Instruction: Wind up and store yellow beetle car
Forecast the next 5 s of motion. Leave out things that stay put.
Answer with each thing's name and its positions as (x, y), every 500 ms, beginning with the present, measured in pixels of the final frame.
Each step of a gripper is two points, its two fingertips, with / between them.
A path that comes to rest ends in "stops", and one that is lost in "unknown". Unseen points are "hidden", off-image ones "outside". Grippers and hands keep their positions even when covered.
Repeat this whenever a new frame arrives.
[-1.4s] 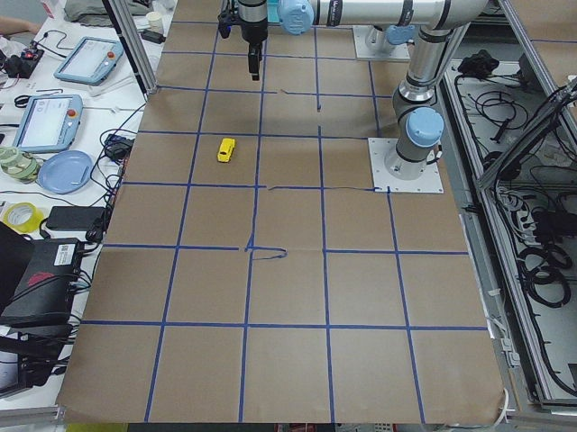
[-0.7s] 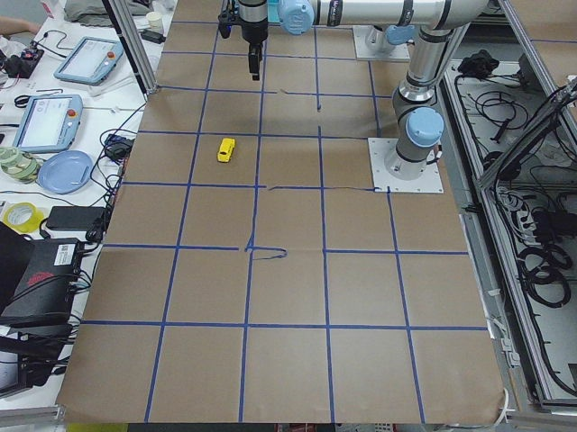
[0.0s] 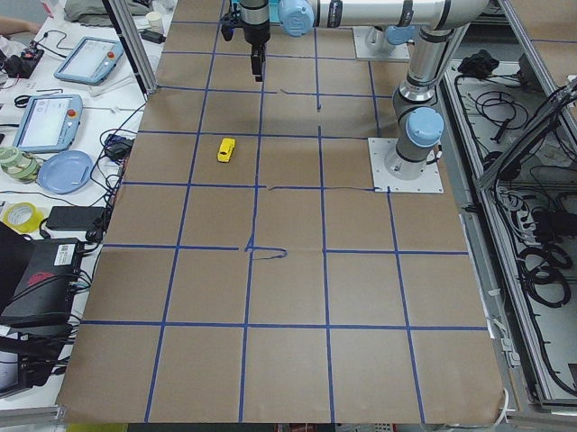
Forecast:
robot's left gripper: (260, 82)/(262, 63) (262, 81)/(264, 62) (258, 82)/(261, 63) (258, 85)/(261, 67) (257, 88)/(259, 70) (254, 84)/(256, 66) (250, 88)/(252, 69) (249, 94)/(243, 76) (247, 104)/(232, 88) (244, 120)/(225, 108) (238, 137)/(215, 130)

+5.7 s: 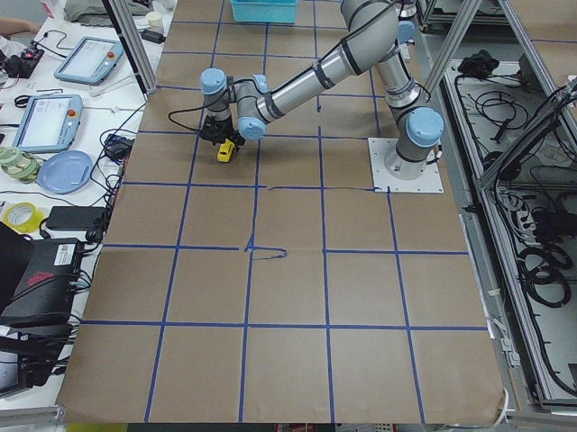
robot's left gripper: (237, 150)/(216, 144) (238, 152)/(217, 147) (228, 151)/(218, 149) (224, 148)/(214, 146) (226, 146)/(216, 146) (228, 145)/(217, 145) (229, 146)/(218, 146) (229, 150)/(218, 150) (228, 151)/(217, 151) (228, 153)/(217, 153) (228, 157)/(217, 156)

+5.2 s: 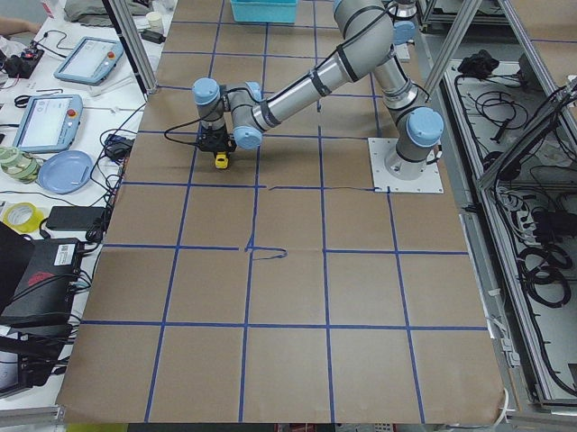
yellow toy beetle car: (222, 157) (222, 160) (222, 163) (224, 161) (227, 143) (231, 121) (235, 92) (239, 63) (241, 52) stops
robot's left gripper: (228, 157)/(217, 157) (228, 160)/(217, 160) (229, 162)/(218, 162) (229, 167)/(218, 167) (228, 162)/(208, 161) (230, 149)/(208, 141) (235, 126)/(225, 109) (252, 90)/(247, 72) (259, 82)/(259, 64) (262, 81)/(265, 62) (265, 84)/(267, 66)
robot's right gripper: outside outside outside outside outside outside outside outside outside outside (262, 13)/(252, 0)

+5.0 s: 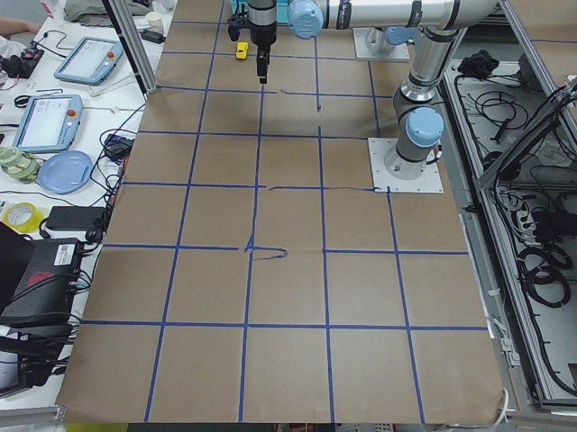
yellow toy beetle car: (242, 50) (242, 50) (242, 50) (242, 50) (242, 50) (242, 50) (242, 50) (242, 36) (242, 21) (242, 11) hidden
robot's right gripper: (262, 15)/(251, 2) (254, 34)/(240, 23) (252, 44)/(234, 38) (248, 47)/(229, 47) (249, 45)/(230, 46) (252, 47)/(235, 48) (252, 49)/(236, 49) (249, 50)/(239, 50) (246, 39)/(237, 38) (250, 1)/(241, 0) outside

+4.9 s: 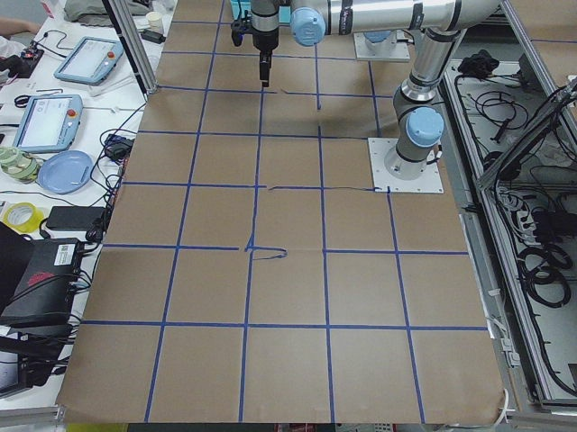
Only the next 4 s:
robot's right gripper: outside outside (266, 1)/(258, 1) outside outside outside outside outside outside

